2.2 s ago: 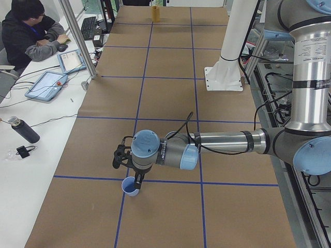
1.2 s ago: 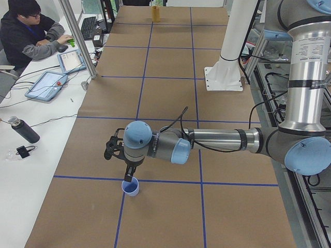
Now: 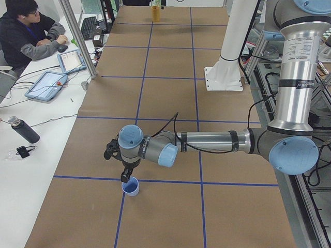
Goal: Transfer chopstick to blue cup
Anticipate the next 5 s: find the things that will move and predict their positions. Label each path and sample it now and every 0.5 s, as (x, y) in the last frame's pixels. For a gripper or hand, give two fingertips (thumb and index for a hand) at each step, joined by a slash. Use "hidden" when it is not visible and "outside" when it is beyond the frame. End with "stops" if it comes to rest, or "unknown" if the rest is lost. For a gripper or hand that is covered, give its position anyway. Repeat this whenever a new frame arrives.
blue cup: (130, 187) (130, 187) (130, 187) (130, 187) (133, 162) (135, 137) (141, 114) (153, 93) (164, 71) stops
hand on the left: (64, 37)/(68, 40) (62, 42)/(66, 45) (62, 42)/(66, 45) (63, 42)/(67, 45) (61, 42)/(65, 45) stops
hand on the right: (39, 41)/(37, 45) (39, 42)/(37, 46) (39, 42)/(37, 46) (39, 42)/(37, 46) (41, 42)/(39, 46) (43, 42)/(41, 46) stops
robot's left gripper: (127, 179)/(135, 163) (130, 185)/(138, 169) (131, 185)/(139, 171) (134, 187)/(139, 177) (136, 177)/(136, 177) (134, 146)/(134, 145) (144, 100)/(144, 99) (159, 73)/(159, 72) (164, 69)/(164, 69) (166, 68)/(166, 68) (164, 66)/(165, 61)

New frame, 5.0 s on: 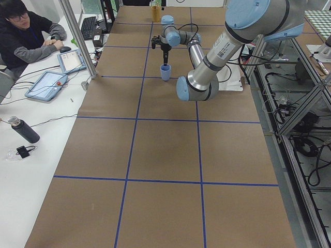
pink chopstick: (156, 10) (156, 10) (156, 10) (156, 10) (156, 10) (156, 10) (156, 10) (157, 10) (157, 9) (157, 7) (157, 2)
robot's left gripper: (165, 67)/(165, 62) (149, 70)/(151, 61) (119, 99)/(127, 90) (100, 142)/(114, 131) (104, 175)/(120, 162) (106, 179)/(122, 165) (106, 179)/(122, 166) (107, 180)/(123, 166) stops
robot's right gripper: (163, 12)/(162, 8) (163, 11)/(162, 8) (162, 9)/(161, 5) (161, 4)/outside (159, 2)/outside (157, 6)/outside (159, 8)/(157, 3) (157, 6)/(157, 6) (157, 6)/(157, 5) (156, 1)/(156, 1) outside

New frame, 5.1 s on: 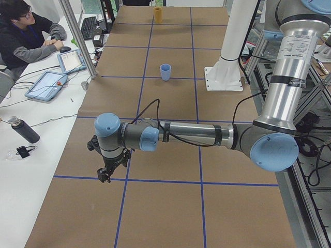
pink chopstick: (157, 1) (152, 3) (154, 15) (156, 27) (161, 42) (165, 53) (165, 58) (166, 61) stops
robot's left gripper: (109, 181)/(125, 167) (115, 184)/(126, 167) (117, 182)/(125, 163) (117, 181)/(125, 163) (118, 182)/(125, 163) (118, 183)/(126, 164) (118, 183)/(126, 164) (118, 183)/(126, 164) (118, 183)/(126, 164) (119, 184)/(126, 165) (124, 186)/(130, 167)
robot's right gripper: outside outside (151, 1)/(151, 0) (156, 15)/(155, 15) (163, 33)/(163, 33) (165, 39)/(165, 39) (165, 45)/(165, 45) (165, 49)/(164, 49) (165, 47)/(161, 46) (154, 40)/(151, 36) (141, 30)/(141, 24)

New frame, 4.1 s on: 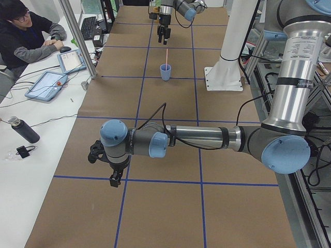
hand on the left: (59, 42)/(63, 45) (56, 40)/(62, 42) (53, 38)/(60, 40) (51, 35)/(59, 37) stops
hand on the right: (46, 41)/(43, 45) (47, 41)/(45, 45) (49, 40)/(47, 44) stops
robot's left gripper: (118, 183)/(126, 164) (120, 185)/(127, 166) (126, 186)/(131, 166) (132, 182)/(136, 162) (135, 179)/(139, 160) (141, 180)/(145, 161) (142, 181)/(145, 162) stops
robot's right gripper: (163, 45)/(159, 43) (149, 39)/(147, 34) (141, 25)/(140, 20) (149, 13)/(148, 7) (162, 7)/(161, 2) (164, 6)/(164, 1) stops

